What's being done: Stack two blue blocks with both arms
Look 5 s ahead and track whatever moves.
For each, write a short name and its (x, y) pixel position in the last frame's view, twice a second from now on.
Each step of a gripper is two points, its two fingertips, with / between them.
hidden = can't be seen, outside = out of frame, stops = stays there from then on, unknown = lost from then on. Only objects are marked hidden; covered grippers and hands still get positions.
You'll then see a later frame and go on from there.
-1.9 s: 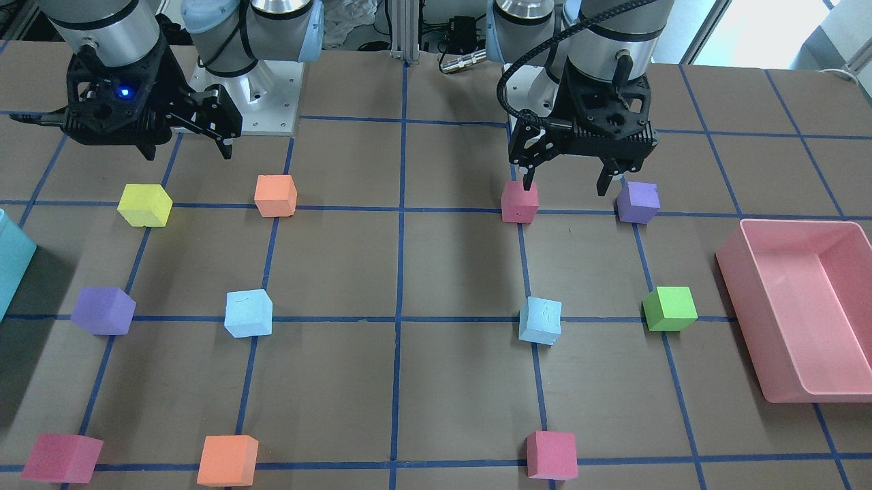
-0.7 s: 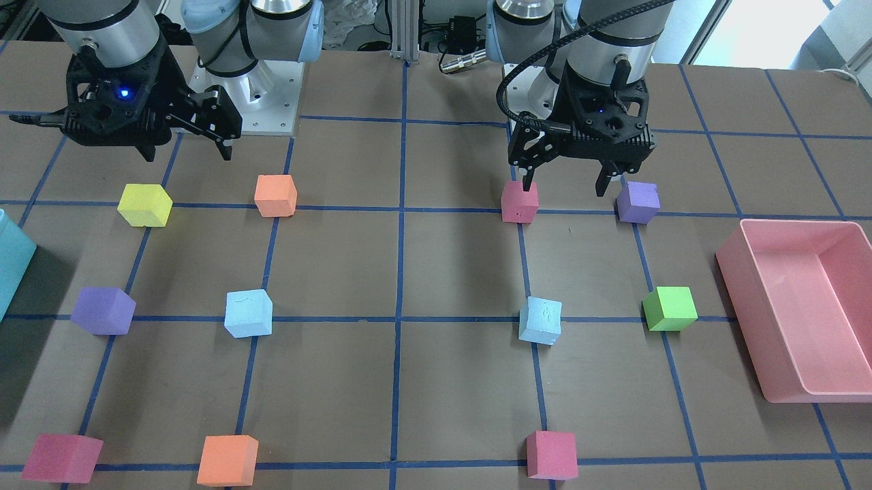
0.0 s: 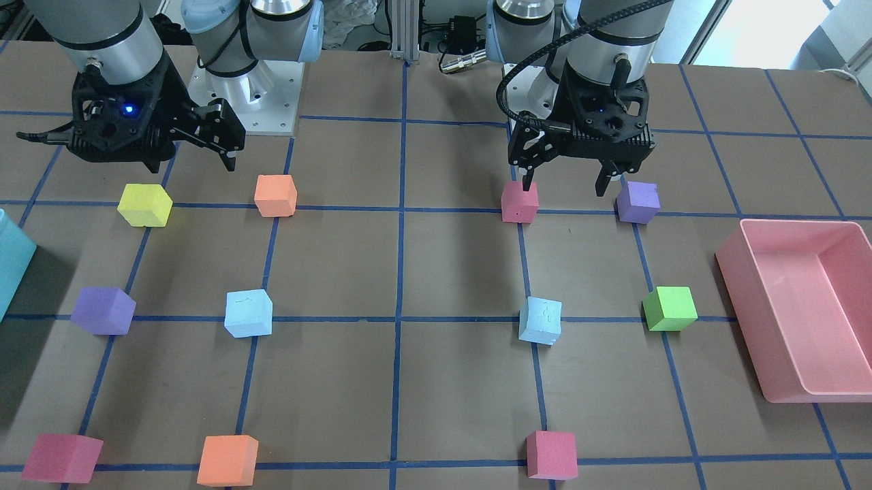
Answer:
light blue block: (248, 313) (248, 313) (248, 313) (248, 313) (248, 313) (260, 317) (325, 315) (389, 313) stops
light blue block: (540, 320) (540, 320) (540, 320) (540, 320) (540, 320) (540, 320) (540, 320) (540, 320) (543, 321) (545, 322) (514, 313)
robot's left gripper: (595, 192)/(529, 187) (595, 192)/(528, 188) (595, 192)/(529, 188) (577, 224)/(516, 219) (568, 275)/(512, 267) (579, 317)/(528, 304) (574, 325)/(526, 312) (571, 325)/(523, 314) (553, 324)/(522, 318) (559, 325)/(530, 321) (557, 315)/(528, 312)
robot's right gripper: (230, 166)/(160, 168) (236, 236)/(170, 239) (252, 285)/(192, 290) (267, 308)/(213, 316) (268, 315)/(224, 322) (291, 320)/(259, 323) (361, 309)/(330, 309) (404, 311)/(376, 311) (410, 315)/(382, 315) (414, 317)/(368, 317) (375, 312)/(320, 309)

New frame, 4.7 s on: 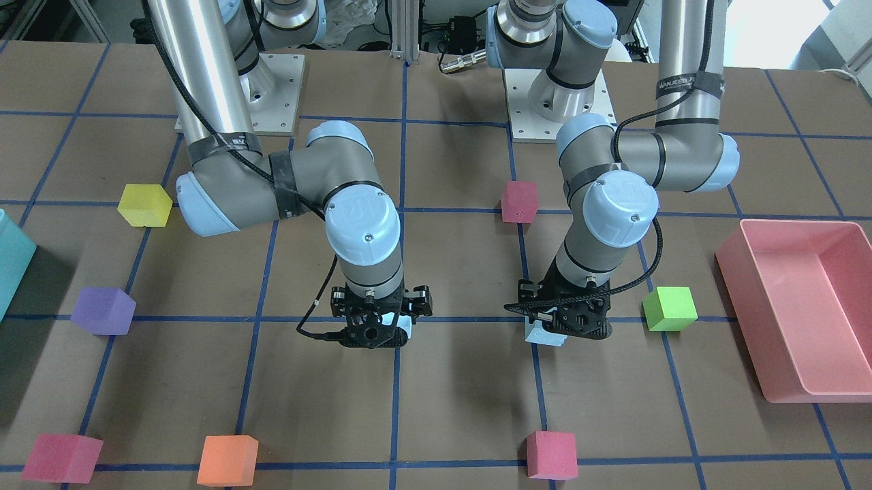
light blue block: (546, 323) (490, 305) (444, 293) (425, 295) (406, 297) (395, 298) stops
robot's left gripper: (561, 323)/(532, 319) (539, 305)/(512, 303) (441, 287)/(412, 288) (404, 292)/(376, 292) (409, 302)/(381, 302) (410, 304)/(382, 304) (410, 302)/(382, 302) (421, 295)/(371, 296) (458, 287)/(401, 287) (577, 247)/(515, 242) (622, 195)/(555, 191)
robot's right gripper: (411, 317)/(360, 318) (327, 296)/(267, 291) (249, 241)/(183, 238) (199, 228)/(132, 225) (215, 192)/(146, 190) (246, 190)/(179, 185) stops

